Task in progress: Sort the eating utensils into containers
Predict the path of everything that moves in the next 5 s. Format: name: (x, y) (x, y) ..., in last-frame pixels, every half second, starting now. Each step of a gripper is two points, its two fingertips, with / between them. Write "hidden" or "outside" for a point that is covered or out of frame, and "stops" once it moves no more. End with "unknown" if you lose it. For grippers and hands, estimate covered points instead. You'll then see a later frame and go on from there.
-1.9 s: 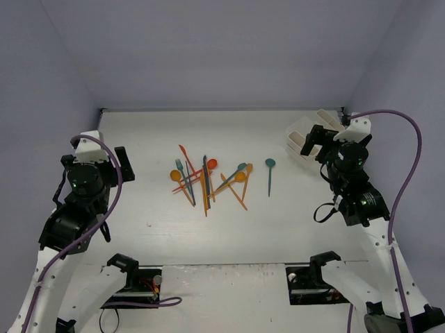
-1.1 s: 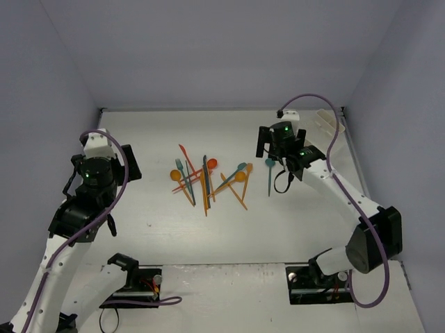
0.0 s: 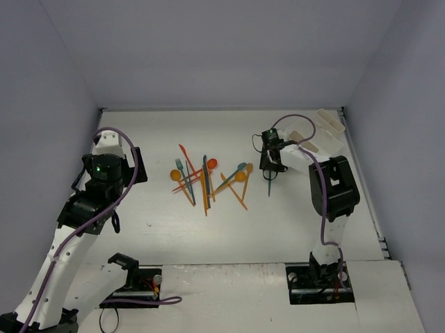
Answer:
teal spoon: (270, 176) (268, 172) (304, 97) (332, 87) (329, 91) (326, 95) (321, 107) stops
robot's left gripper: (110, 169)/(140, 164) (110, 169)/(141, 165) (109, 169)/(139, 164) (110, 169)/(140, 164) (113, 168)/(142, 162) (115, 168)/(143, 162) (114, 168)/(143, 162) (114, 168)/(143, 162) (151, 153)/(177, 156) (212, 168)/(227, 177) (224, 182)/(232, 188)
robot's right gripper: (265, 170)/(274, 171) (265, 164)/(267, 164) (304, 84)/(307, 84) (332, 79)/(334, 79) (329, 84)/(331, 84) (325, 88)/(327, 87) (318, 104)/(321, 103) (319, 94)/(332, 92) (297, 130)/(313, 135) (299, 150)/(316, 156) (305, 157)/(322, 164)

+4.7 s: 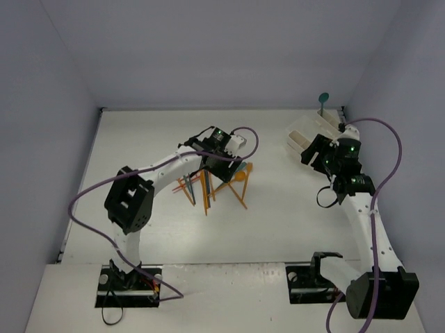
orange spoon: (227, 185) (227, 185) (227, 186) (227, 185) (225, 174) (234, 160) (238, 162) (240, 162) (243, 160) (264, 143) (324, 99)
robot's left gripper: (218, 173)/(230, 182) (224, 185)/(231, 191) (221, 189)/(226, 193) (221, 191)/(223, 192) (220, 184)/(222, 185) (227, 170)/(229, 172) (231, 171)/(233, 173) (232, 170)/(234, 172) (232, 172)/(234, 174) (212, 163)/(229, 175) (173, 169)/(193, 173)
robot's right gripper: (303, 154)/(319, 161) (305, 159)/(321, 166) (303, 161)/(319, 169) (302, 162)/(318, 170) (287, 163)/(304, 168) (258, 153)/(273, 153) (247, 154)/(259, 153) (247, 154)/(255, 153) (249, 152)/(251, 152) (273, 128)/(275, 128) (333, 88)/(336, 88)

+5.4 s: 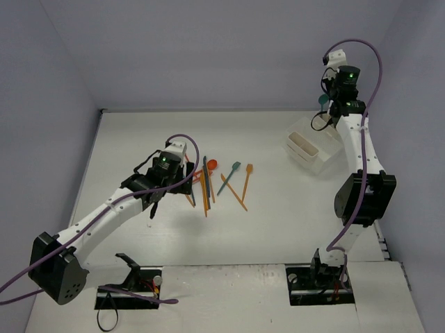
orange spoon: (332, 97) (327, 97) hidden hidden hidden (323, 108) stops
orange spoon: (182, 187) (182, 187) (182, 187) (182, 187) (182, 187) (182, 187) (182, 187) (182, 188) (178, 193) (171, 204) (169, 206)
robot's left gripper: (169, 180)/(189, 183) (170, 183)/(190, 186) (171, 184)/(191, 187) (172, 187)/(192, 189) (174, 189)/(193, 189) (176, 189)/(185, 186) (181, 193)/(189, 189) (182, 191)/(187, 189) (179, 195)/(182, 194) (168, 208)/(170, 207) (170, 206)/(178, 205)
robot's right gripper: (340, 89)/(343, 89) (335, 90)/(337, 89) (328, 100)/(331, 99) (323, 105)/(330, 102) (301, 98)/(317, 93) (299, 133)/(315, 134) (293, 144)/(309, 146) (291, 148)/(306, 149) (289, 150)/(305, 152) stops

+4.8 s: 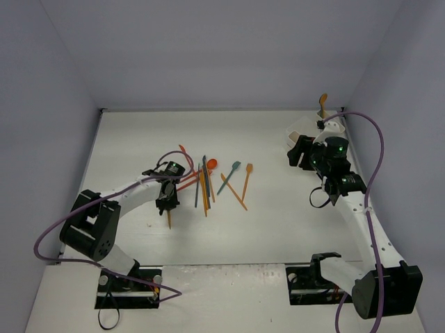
orange spoon: (168, 207) (171, 205) (171, 205) (171, 205) (169, 201) (179, 177) (196, 160) (205, 156) (211, 154) (253, 130) (296, 107)
robot's left gripper: (168, 208)/(170, 208) (169, 206)/(180, 205) (165, 203)/(174, 202) (168, 203)/(173, 202) (169, 202)/(171, 201) (175, 169)/(177, 169) (200, 158)/(202, 159) (205, 160)/(207, 161) (201, 156)/(213, 164) (185, 165)/(201, 170) (171, 172)/(188, 175)
robot's right gripper: (289, 153)/(304, 154) (288, 153)/(303, 154) (287, 154)/(303, 155) (287, 154)/(302, 155) (284, 155)/(299, 155) (243, 154)/(257, 149) (207, 148)/(221, 139) (208, 145)/(216, 141) (214, 140)/(216, 139) (271, 101)/(274, 100) (318, 81)/(321, 79)

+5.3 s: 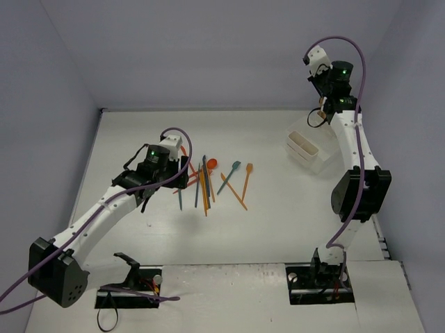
orange spoon: (322, 92) (325, 95) (325, 103) hidden (325, 108) stops
robot's left gripper: (171, 176)/(187, 178) (174, 180)/(190, 183) (175, 180)/(191, 182) (175, 181)/(191, 183) (185, 169)/(200, 173) (187, 174)/(193, 176) (187, 177)/(192, 179) (189, 175)/(192, 176) (188, 172)/(190, 172) (188, 174)/(190, 175) (195, 174)/(197, 175)
robot's right gripper: (324, 80)/(327, 78) (329, 83)/(332, 81) (327, 94)/(329, 93) (319, 103)/(328, 97) (323, 85)/(345, 80) (308, 131)/(327, 133) (300, 135)/(318, 136) (296, 138)/(314, 138) (295, 140)/(313, 140) (294, 140)/(312, 141) (285, 143)/(302, 142)

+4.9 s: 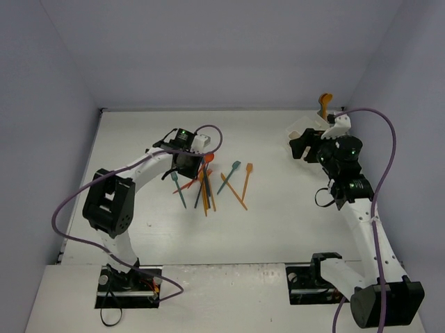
red-orange spoon: (201, 170) (214, 157) (224, 153) (227, 151) (231, 151) (296, 121) (328, 106) (332, 102) (328, 105) (326, 109) (325, 110)
robot's left gripper: (195, 178)/(197, 178) (206, 168)/(208, 169) (215, 163)/(217, 164) (218, 163)/(220, 164) (218, 163)/(223, 167) (200, 163)/(215, 170) (178, 170)/(194, 173) (177, 175)/(193, 178) stops
robot's right gripper: (290, 141)/(308, 141) (256, 146)/(271, 144) (233, 136)/(248, 135) (233, 139)/(242, 138) (237, 137)/(240, 136) (294, 107)/(297, 106) (342, 92)/(344, 91) (338, 81)/(340, 80) (332, 93)/(335, 92) (326, 104)/(331, 101) (325, 95)/(339, 88)

